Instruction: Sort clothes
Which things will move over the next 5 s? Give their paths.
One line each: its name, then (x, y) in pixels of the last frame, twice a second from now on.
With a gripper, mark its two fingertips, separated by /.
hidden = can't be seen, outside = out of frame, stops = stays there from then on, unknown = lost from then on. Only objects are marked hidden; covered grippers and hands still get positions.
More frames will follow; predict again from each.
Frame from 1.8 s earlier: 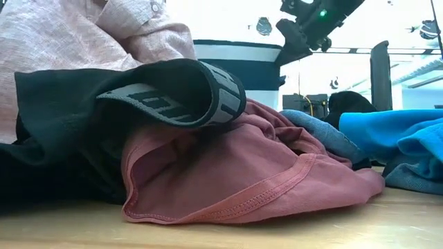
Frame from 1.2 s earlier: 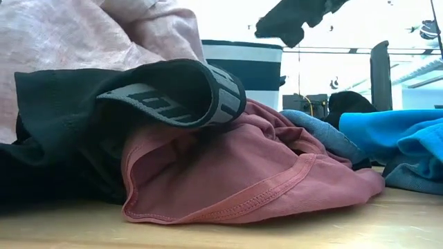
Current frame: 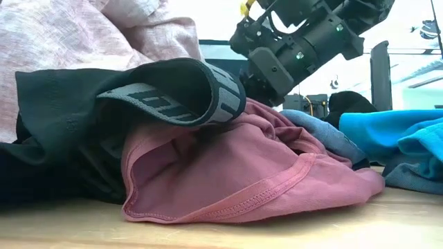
light pink shirt: (96, 64) (121, 66) (132, 55) (121, 62) (120, 71) (128, 80) (130, 80) (132, 80) (151, 78) (156, 77) (154, 54)
light blue denim garment: (320, 137) (310, 124) (303, 138) (308, 142) (311, 144) (311, 144) (311, 144) (311, 144) hidden hidden hidden
robot's left gripper: outside outside outside outside (132, 21)/(132, 21) (167, 15)/(167, 14) (171, 29)/(171, 22) (195, 34)/(193, 16) (211, 26)/(212, 18) (211, 21)/(211, 20) outside
robot's right gripper: (213, 121)/(215, 121) (207, 11)/(207, 11) outside outside outside (184, 38)/(184, 38) (186, 19)/(186, 19) (186, 6)/(186, 6) outside outside outside

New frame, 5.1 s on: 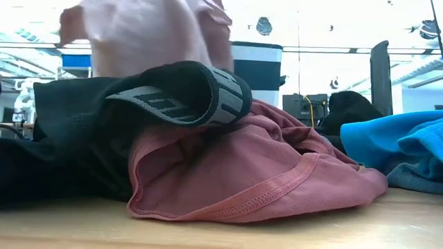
light pink shirt: (154, 48) (69, 62) (73, 93) (71, 96) (76, 91) (71, 97) (71, 97) (68, 97) (63, 99) (57, 100) (46, 98)
robot's left gripper: outside outside (100, 61)/(100, 60) (102, 95)/(102, 95) (117, 44)/(117, 38) outside outside outside outside outside outside
robot's right gripper: outside outside (270, 14)/(267, 29) (262, 10)/(260, 26) (263, 12)/(261, 27) outside/(239, 5) outside outside outside outside (70, 107)/(76, 107)

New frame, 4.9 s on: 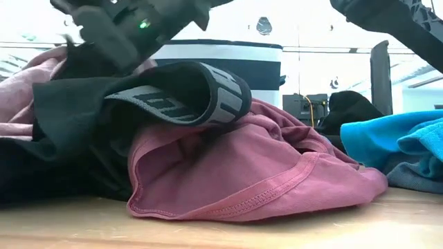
light pink shirt: (48, 98) (35, 99) (35, 99) (35, 99) (35, 99) (32, 99) (30, 98) (27, 98) (20, 100) (17, 101) (15, 102)
red socks with tag: hidden hidden hidden hidden hidden hidden hidden (145, 26) (184, 21) (233, 18) (235, 19)
robot's right gripper: (42, 108)/(53, 107) (172, 89)/(165, 96) (181, 92)/(171, 100) (182, 93)/(173, 101) (184, 93)/(175, 101) (173, 90)/(165, 98) (181, 21)/(177, 39) outside outside outside outside

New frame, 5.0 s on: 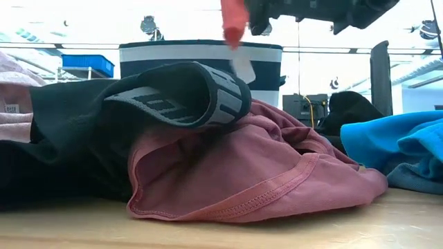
red socks with tag: (235, 19) (225, 18) (238, 8) (234, 21) hidden hidden hidden hidden hidden hidden hidden
robot's left gripper: outside (200, 16)/(201, 12) (170, 43)/(170, 38) (168, 23)/(169, 21) (163, 18)/(168, 19) outside (147, 1)/outside (146, 3)/outside (142, 15)/(139, 4) (142, 60)/(135, 50) (140, 88)/(131, 78)
robot's right gripper: outside outside outside outside (217, 50)/(217, 50) (220, 59)/(221, 60) (236, 52)/(240, 59) (270, 4)/(273, 15) outside/(262, 8) (267, 21)/(257, 50) (253, 42)/(244, 68)

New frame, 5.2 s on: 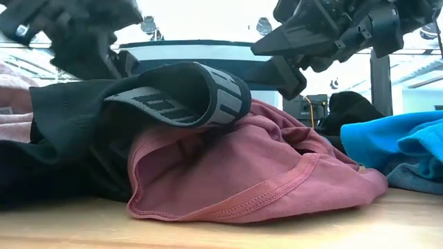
navy and teal socks with tag: hidden hidden hidden hidden (188, 41) (189, 44) (195, 51) (212, 19) hidden hidden hidden
robot's left gripper: (145, 105)/(135, 103) (158, 143)/(146, 149) (153, 170)/(144, 174) (179, 76)/(178, 76) (190, 35)/(190, 35) (193, 28)/(192, 27) (177, 57)/(170, 52) (156, 23)/(149, 11) (150, 26)/(143, 11) (132, 22)/(122, 2) (121, 27)/(108, 8)
robot's right gripper: (251, 55)/(242, 79) (247, 48)/(239, 74) (245, 41)/(237, 68) (240, 22)/(232, 53) outside/(207, 11) (194, 34)/(197, 43) (199, 45)/(199, 45) outside (227, 14)/(227, 15) (216, 61)/(217, 63) (218, 60)/(223, 65)

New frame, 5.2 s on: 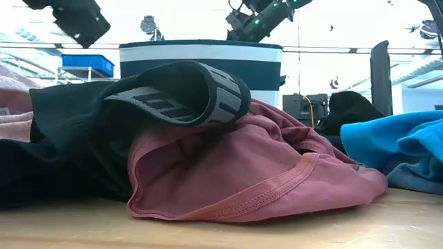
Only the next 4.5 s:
black and teal sock: hidden hidden hidden hidden hidden hidden hidden hidden (165, 7) (171, 15)
robot's left gripper: (108, 37)/(91, 16) outside outside outside outside outside outside outside outside outside
robot's right gripper: (218, 56)/(225, 62) (215, 30)/(219, 39) (237, 59)/(238, 64) (240, 41)/(244, 48) (240, 39)/(244, 47) (239, 36)/(242, 43) outside outside outside outside

